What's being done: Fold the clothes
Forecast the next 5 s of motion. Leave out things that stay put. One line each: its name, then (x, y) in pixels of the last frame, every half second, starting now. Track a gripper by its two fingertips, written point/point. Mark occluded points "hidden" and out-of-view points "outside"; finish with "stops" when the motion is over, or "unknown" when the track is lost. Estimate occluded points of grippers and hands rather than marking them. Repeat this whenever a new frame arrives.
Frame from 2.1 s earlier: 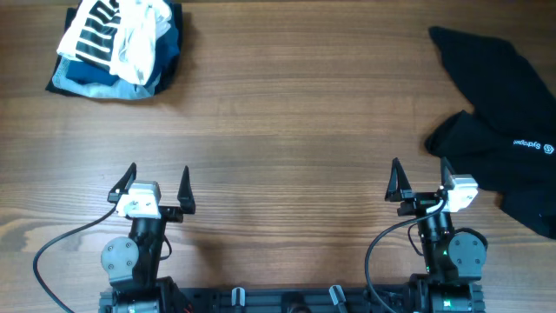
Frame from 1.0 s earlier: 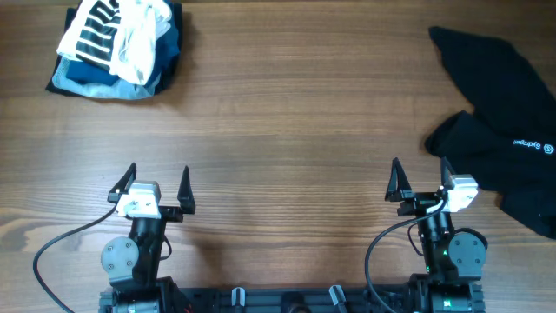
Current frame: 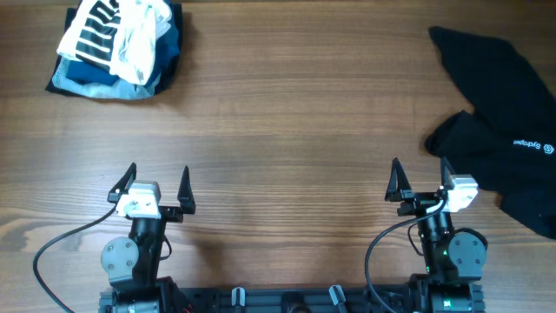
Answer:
black polo shirt: (505, 129) (505, 129) (505, 129) (505, 129) (505, 129) (504, 129) (464, 123) (390, 104) (330, 87) (320, 94) (321, 97)
robot's left gripper: (136, 164)/(184, 167) (140, 161)/(188, 167) (139, 144)/(183, 145) (147, 113)/(187, 106) (158, 121)/(195, 112) (158, 121)/(195, 112) (173, 110)/(178, 109) (173, 102)/(174, 102) (188, 77)/(189, 77) (213, 102)/(222, 102) (235, 100)/(253, 104)
robot's right gripper: (397, 161)/(441, 160) (398, 160)/(440, 160) (429, 139)/(473, 136) (395, 43)/(435, 53) (440, 105)/(470, 133) (428, 129)/(453, 150) (409, 130)/(410, 130) (291, 94)/(291, 93) outside outside outside

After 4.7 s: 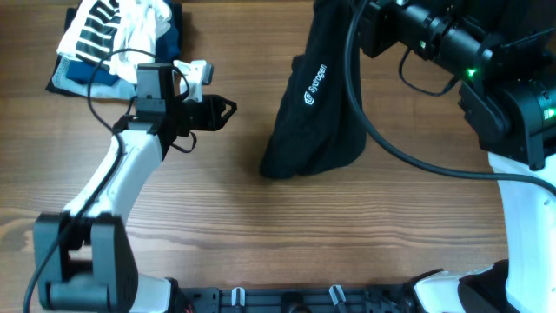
black polo shirt: (321, 97) (321, 96) (321, 97) (321, 99) (323, 99) (331, 97) (343, 93) (350, 90) (350, 90) (350, 90) (346, 86)
robot's left gripper: (225, 106)/(234, 106) (251, 101)/(273, 111) (269, 116)/(288, 131) (290, 132)/(301, 148) (296, 145)/(297, 153) (297, 144)/(297, 144) (265, 116)/(276, 122) (266, 140)/(290, 153) (288, 136)/(306, 157) (301, 136)/(315, 156) (294, 141)/(294, 141)

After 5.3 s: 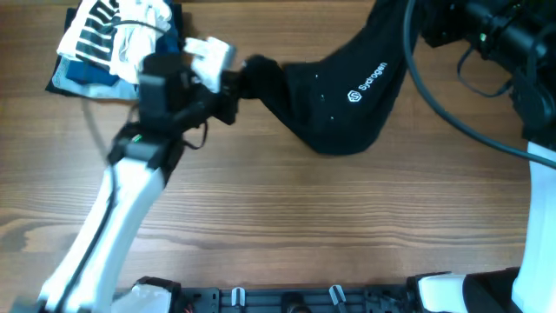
black polo shirt: (342, 83) (306, 61) (322, 106) (336, 91) (332, 52) (317, 46) (320, 66) (322, 81) stops
robot's left gripper: (245, 73)/(245, 73) (132, 38)/(132, 38) (71, 61)/(71, 61) outside outside (208, 36)/(208, 36) (223, 103)/(223, 103) (222, 145)/(222, 145) (205, 179)/(244, 170) (181, 87)/(221, 76) (163, 85)/(203, 72)
robot's right gripper: outside outside outside outside outside outside (440, 67)/(440, 67) (435, 125)/(436, 125) (439, 124)/(456, 131) (404, 57)/(429, 58) (320, 73)/(349, 67)

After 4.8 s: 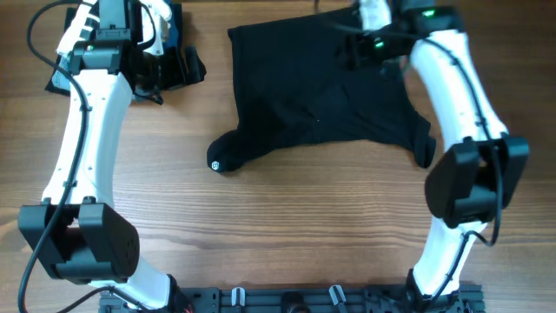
black polo shirt: (321, 85) (321, 85) (321, 85) (321, 84) (321, 96) (321, 98) (321, 99) (321, 100) (321, 101) (321, 101) (335, 95)
robot's left gripper: (164, 83)/(204, 71) (162, 89)/(203, 76) (162, 89)/(203, 77) (161, 88)/(201, 75) (157, 88)/(197, 75) (156, 86)/(197, 75) (150, 75)/(191, 66) (149, 73)/(191, 64) stops
robot's right gripper: (333, 57)/(361, 51) (325, 89)/(348, 87) (333, 87)/(334, 87) (351, 106)/(351, 106) (335, 155)/(356, 154) (321, 103)/(350, 96) (322, 121)/(344, 118) (328, 172)/(346, 172) (306, 114)/(329, 110) (314, 167)/(334, 163) (331, 154)/(352, 156)

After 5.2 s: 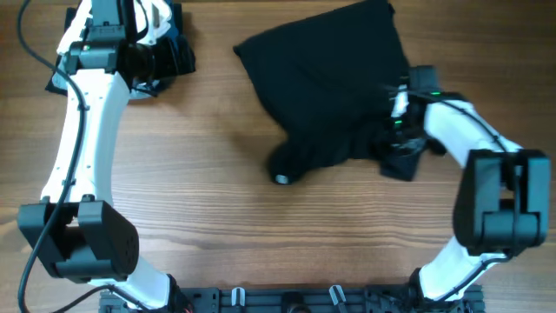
black polo shirt: (341, 92) (386, 107) (386, 107) (387, 108) (320, 110) (299, 115) (306, 119) (314, 121) (323, 123) stops
robot's left gripper: (152, 66)/(194, 58) (243, 70)/(278, 73) (259, 93)/(287, 98) (283, 102)/(283, 102) (188, 102)/(188, 102) (205, 120)/(205, 120) (223, 121)/(223, 121) (300, 134)/(326, 140) (257, 140)/(283, 143) (275, 148)/(297, 159) (278, 147)/(296, 157)
robot's right gripper: (373, 135)/(393, 142) (437, 141)/(460, 159) (449, 88)/(480, 103) (408, 99)/(439, 108) (373, 151)/(394, 159) (359, 153)/(380, 162) (411, 131)/(430, 142) (407, 122)/(427, 132) stops

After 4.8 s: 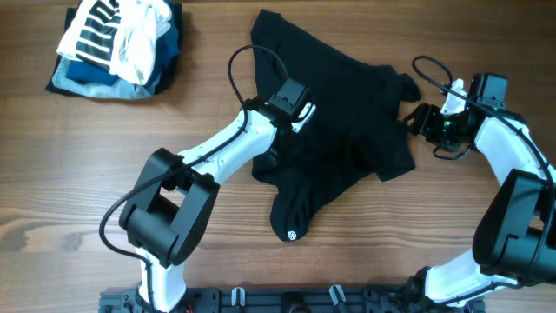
black polo shirt: (325, 123) (325, 123) (325, 123) (322, 124) (310, 125) (297, 127) (290, 126) (296, 130) (302, 131) (300, 132) (297, 132)
robot's left gripper: (280, 142)/(299, 152) (282, 148)/(294, 156) (289, 151)/(290, 152) (277, 135)/(277, 135) (166, 126)/(166, 126) (138, 131)/(138, 131) (139, 126)/(139, 126) (149, 133)/(149, 133) (199, 148)/(199, 148) (144, 146)/(144, 146) (144, 147)/(144, 147)
robot's right gripper: (405, 121)/(425, 132) (405, 121)/(425, 132) (405, 121)/(426, 132) (405, 121)/(426, 132) (402, 122)/(421, 133) (382, 136)/(402, 145) (335, 172)/(361, 176) (403, 162)/(403, 162) (421, 119)/(430, 123) (329, 181)/(347, 185) (332, 217)/(350, 221)

